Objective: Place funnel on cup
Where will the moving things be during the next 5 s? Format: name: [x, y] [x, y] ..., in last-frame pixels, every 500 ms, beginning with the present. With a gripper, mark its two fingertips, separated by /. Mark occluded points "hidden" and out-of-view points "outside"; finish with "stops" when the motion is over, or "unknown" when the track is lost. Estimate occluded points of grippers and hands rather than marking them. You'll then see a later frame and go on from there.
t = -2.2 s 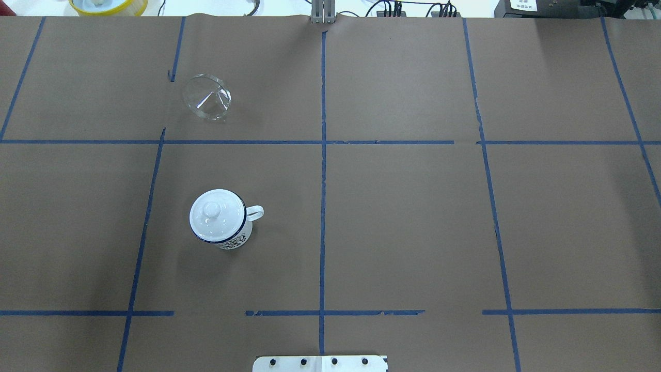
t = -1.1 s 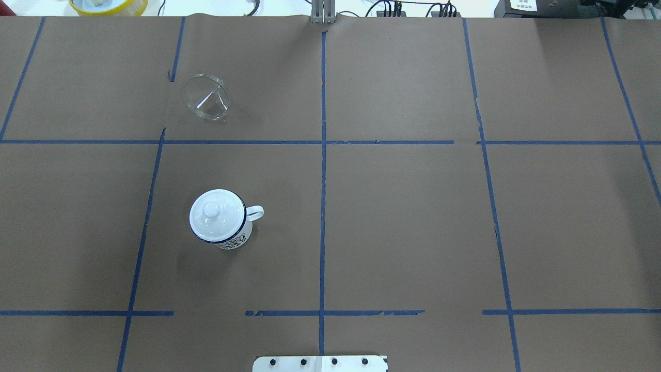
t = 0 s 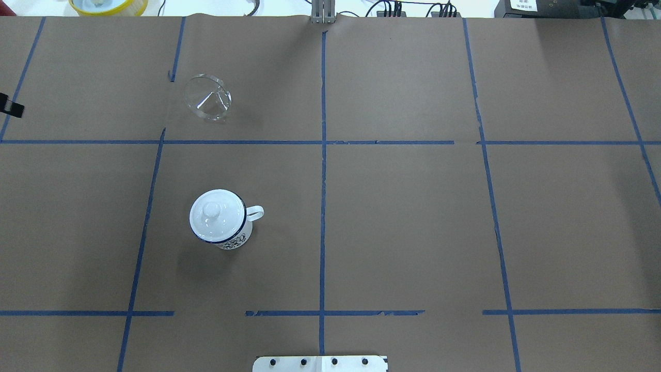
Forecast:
white lid with knob: [217, 215] [217, 215] [217, 215] [217, 215] [217, 215] [220, 214] [207, 206] [167, 213] [156, 239] [159, 253] [161, 255]
robot's left gripper: outside/[19, 112] [113, 159]/[155, 155] [183, 195]/[226, 186] [194, 208]/[238, 200] [194, 212]/[236, 205] [208, 211]/[226, 207] [200, 203]/[217, 200] [151, 208]/[169, 206] [137, 238]/[154, 237] [146, 251]/[162, 250] [147, 252]/[163, 251]

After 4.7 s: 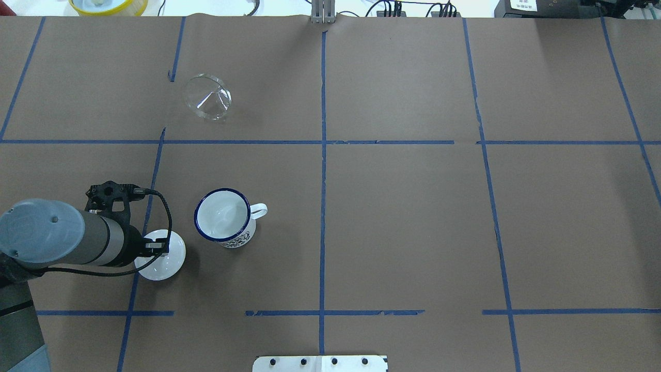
clear glass funnel: [209, 97] [209, 97] [209, 97] [209, 97] [209, 97] [209, 97] [209, 97] [209, 98] [212, 92] [218, 79] [199, 112]
robot's left gripper: [147, 252]/[163, 251] [147, 252]/[165, 251] [131, 228]/[173, 224] [130, 160]/[166, 137] [189, 115]/[204, 80] [205, 101]/[212, 66] [210, 101]/[216, 70] [215, 87]/[216, 79] [215, 74]/[216, 72] [224, 46]/[225, 44] [214, 84]/[215, 82]

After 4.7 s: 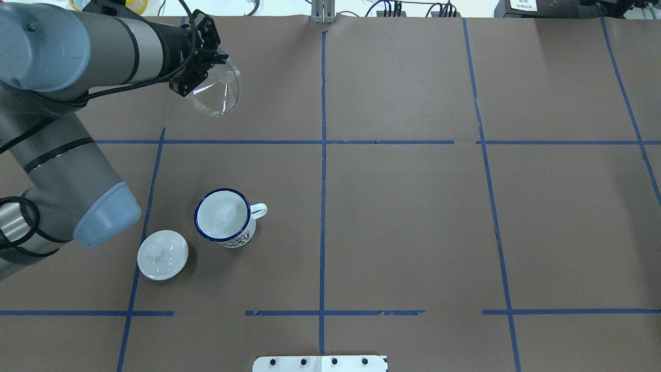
clear glass funnel: [212, 88] [187, 135] [191, 175] [209, 200] [216, 212] stops
robot's left gripper: [222, 58]/[223, 56] [207, 108]/[209, 107] [219, 165]/[222, 164] [236, 186]/[239, 185] [239, 204]/[242, 203] [242, 209]/[246, 208] [231, 210]/[254, 203] [156, 172]/[200, 171] outside/[28, 149] outside outside

